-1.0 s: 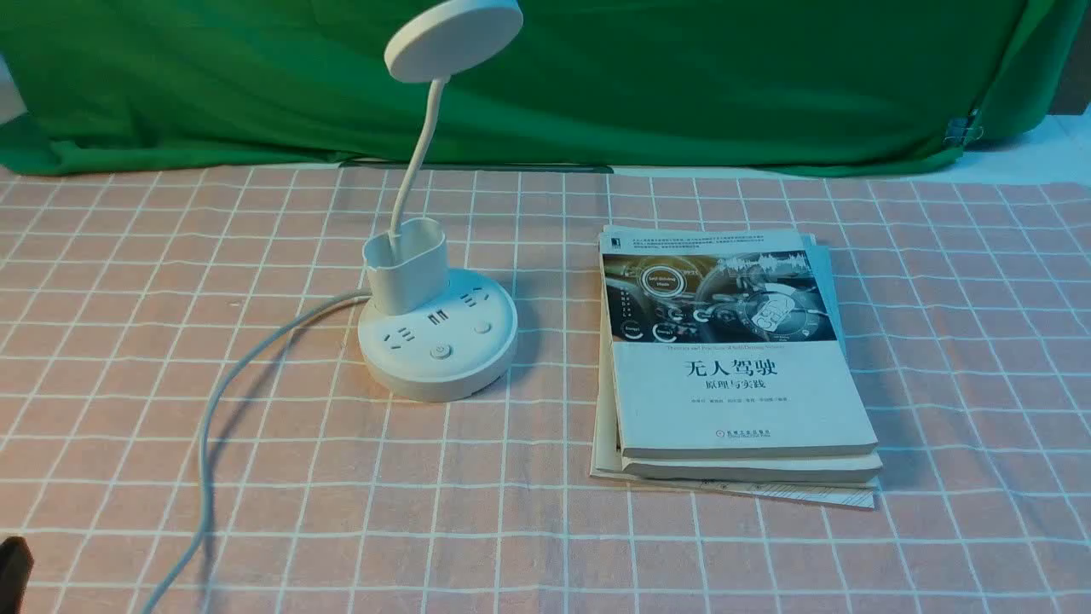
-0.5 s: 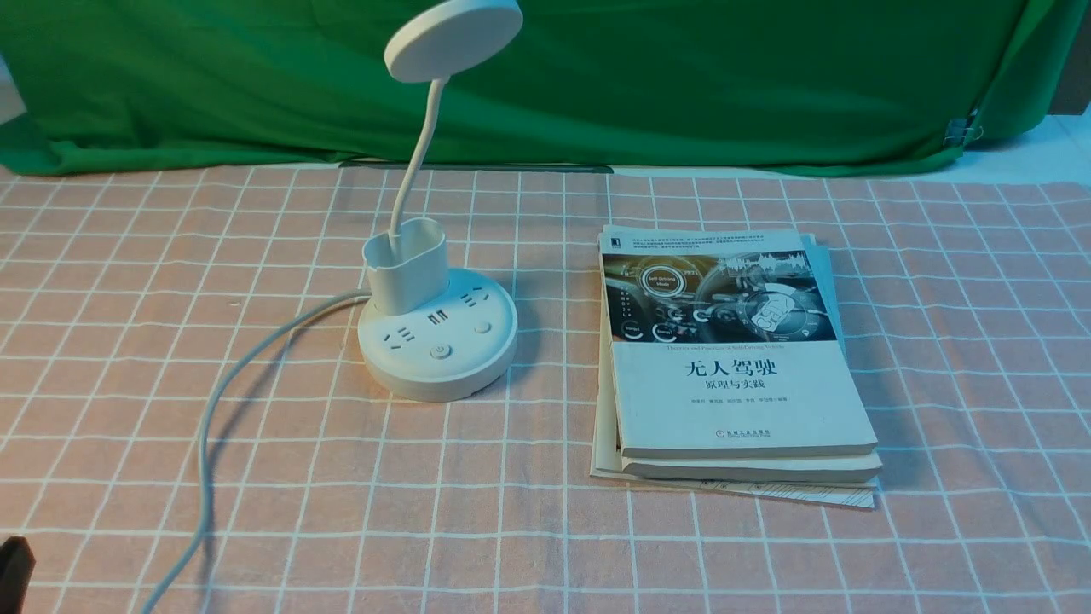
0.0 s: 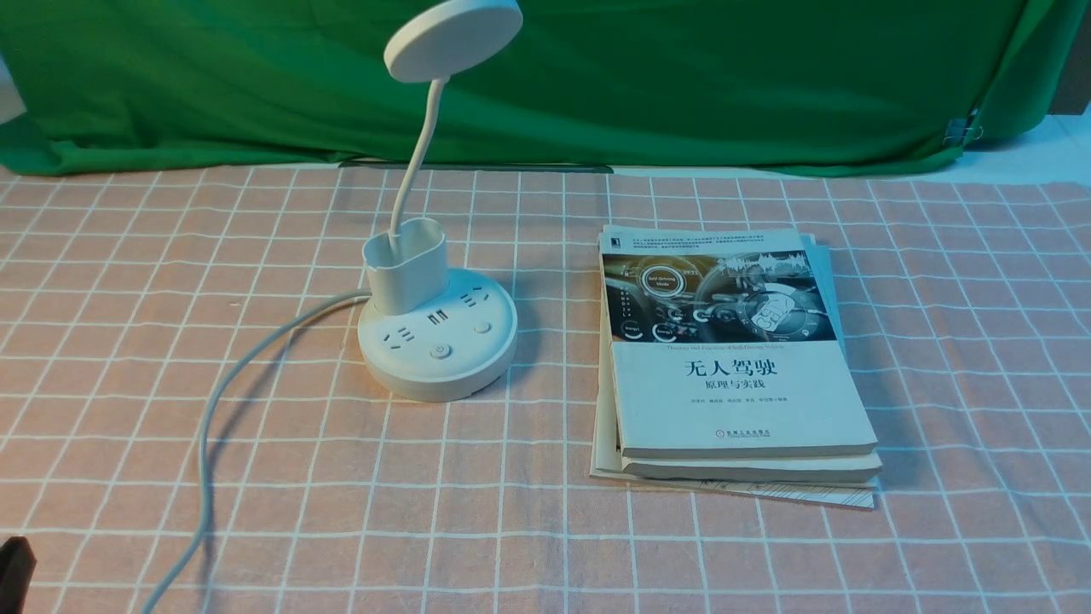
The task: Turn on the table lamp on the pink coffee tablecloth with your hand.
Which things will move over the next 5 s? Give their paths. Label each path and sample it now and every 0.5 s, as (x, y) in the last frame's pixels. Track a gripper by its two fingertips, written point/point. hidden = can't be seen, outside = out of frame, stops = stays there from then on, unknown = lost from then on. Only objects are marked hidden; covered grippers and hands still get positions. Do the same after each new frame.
robot's left gripper: outside/(9, 552) outside outside outside (392, 350)/(392, 350) (482, 303)/(482, 303) (486, 328)/(486, 328) (484, 340)/(485, 340) (493, 334)/(494, 334) (411, 405)/(411, 405) (243, 445)/(244, 445)

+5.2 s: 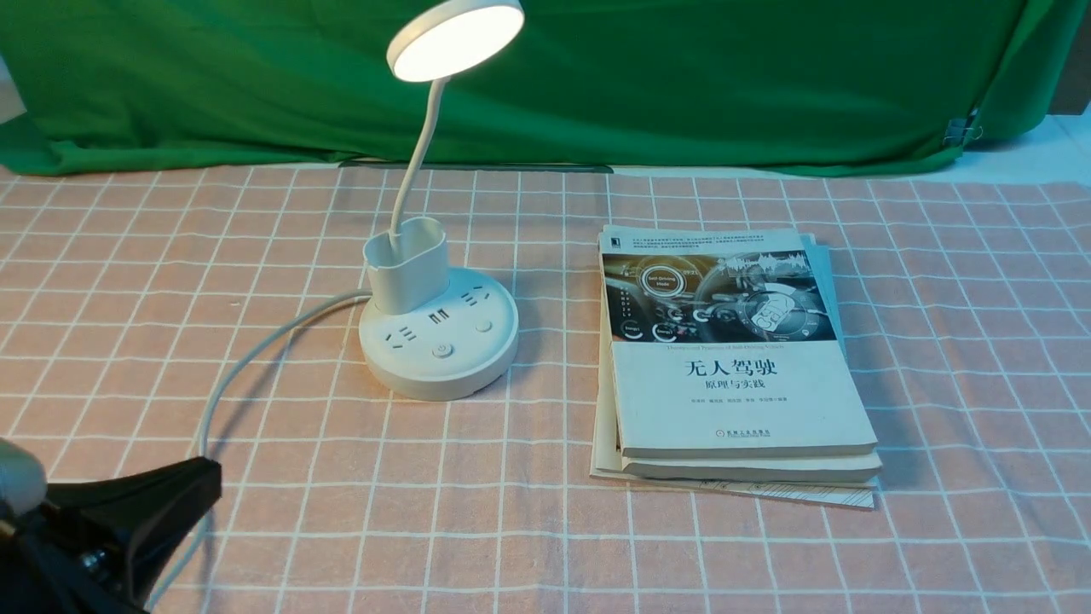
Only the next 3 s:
robot's left gripper: (206, 476)/(207, 477) outside (20, 554)/(21, 554) stops

